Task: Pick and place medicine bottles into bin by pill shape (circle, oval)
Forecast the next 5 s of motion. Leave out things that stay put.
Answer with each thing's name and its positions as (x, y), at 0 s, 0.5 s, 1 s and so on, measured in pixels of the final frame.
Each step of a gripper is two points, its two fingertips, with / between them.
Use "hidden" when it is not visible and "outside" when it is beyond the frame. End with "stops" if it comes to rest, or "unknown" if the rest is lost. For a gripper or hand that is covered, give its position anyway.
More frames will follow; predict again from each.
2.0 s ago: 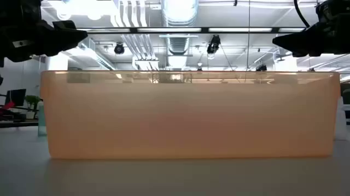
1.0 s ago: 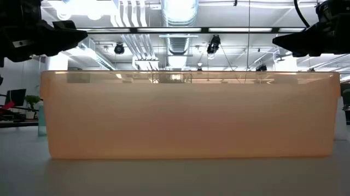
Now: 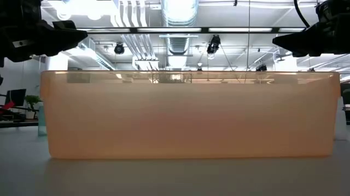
robot's left gripper: (87, 42)/(86, 42) (87, 42)/(86, 42) (87, 42)/(86, 42) (87, 29)/(86, 29) (82, 0)/outside outside outside outside outside stops
robot's right gripper: (276, 47)/(275, 48) (276, 47)/(275, 48) (276, 47)/(275, 48) (276, 47)/(275, 49) (276, 43)/(275, 46) (276, 25)/(275, 27) (274, 24)/(274, 27) (263, 7)/(264, 10) (247, 23)/(248, 25) (243, 40)/(245, 42) (253, 60)/(256, 60)

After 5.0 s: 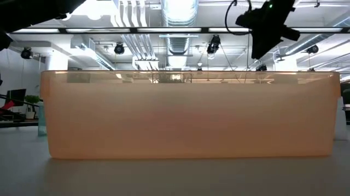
amber pill bottle: hidden hidden hidden hidden hidden hidden hidden (222, 58) (207, 10) hidden hidden
robot's right gripper: (253, 60)/(256, 60) (253, 79)/(257, 79) (242, 89)/(254, 90) (234, 104)/(248, 103) (235, 111)/(248, 109) (237, 110)/(246, 108) (236, 103)/(245, 103) (225, 68)/(233, 70) outside/(209, 7) outside outside

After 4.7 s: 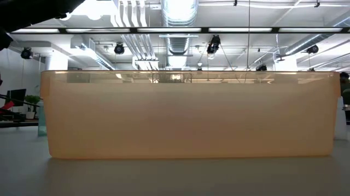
amber pill bottle: hidden hidden (218, 52) (220, 72) hidden hidden hidden hidden hidden hidden hidden
robot's left gripper: outside outside outside outside outside outside outside outside outside (105, 5)/(105, 4) outside
robot's right gripper: outside outside (194, 10)/(198, 29) (216, 66)/(215, 67) (207, 80)/(205, 79) (199, 90)/(198, 88) (198, 91)/(196, 88) (199, 53)/(197, 56) (198, 3)/(197, 14) outside/(228, 3) outside/(246, 2)

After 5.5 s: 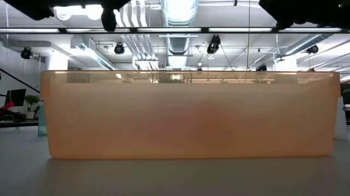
teal pill bottle: (45, 119) (45, 119) (45, 119) (45, 119) (45, 119) (45, 119) (45, 119) (45, 119) (56, 101) (71, 77) (106, 63)
robot's left gripper: outside (133, 20)/(133, 19) (69, 50)/(69, 50) (49, 71)/(49, 71) (43, 84)/(47, 83) (38, 94)/(49, 95) (38, 104)/(49, 105) (43, 106)/(51, 107) (46, 104)/(51, 104) (70, 67)/(75, 65) (110, 50)/(113, 48)

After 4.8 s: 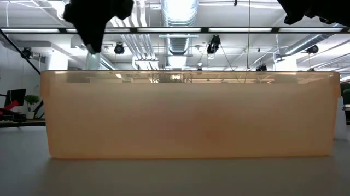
teal pill bottle: (93, 60) (133, 68) (158, 81) hidden hidden hidden hidden hidden hidden hidden hidden
robot's left gripper: (95, 53)/(99, 51) (135, 59)/(138, 58) (160, 72)/(163, 71) (162, 94)/(164, 94) (157, 103)/(159, 103) (152, 108)/(154, 109) (150, 108)/(153, 109) (150, 108)/(154, 110) (149, 102)/(153, 103) (156, 67)/(159, 66) (172, 25)/(171, 21)
robot's right gripper: outside outside outside outside outside outside outside outside outside outside/(265, 3) (265, 5)/(262, 13)

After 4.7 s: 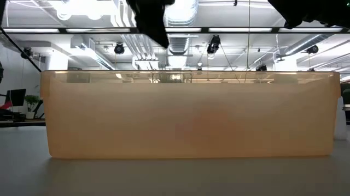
robot's left gripper: (167, 46)/(168, 43) (169, 19)/(169, 17) (157, 8)/(158, 6) (154, 18)/(156, 17) (148, 11)/(150, 9) stops
robot's right gripper: outside/(264, 5) (263, 9)/(260, 19) (257, 20)/(257, 33) (239, 28)/(247, 36) (230, 49)/(240, 52) (242, 86)/(251, 86) (258, 97)/(267, 96) (258, 100)/(267, 99) (259, 110)/(269, 109) (260, 113)/(268, 112) (262, 113)/(266, 112)

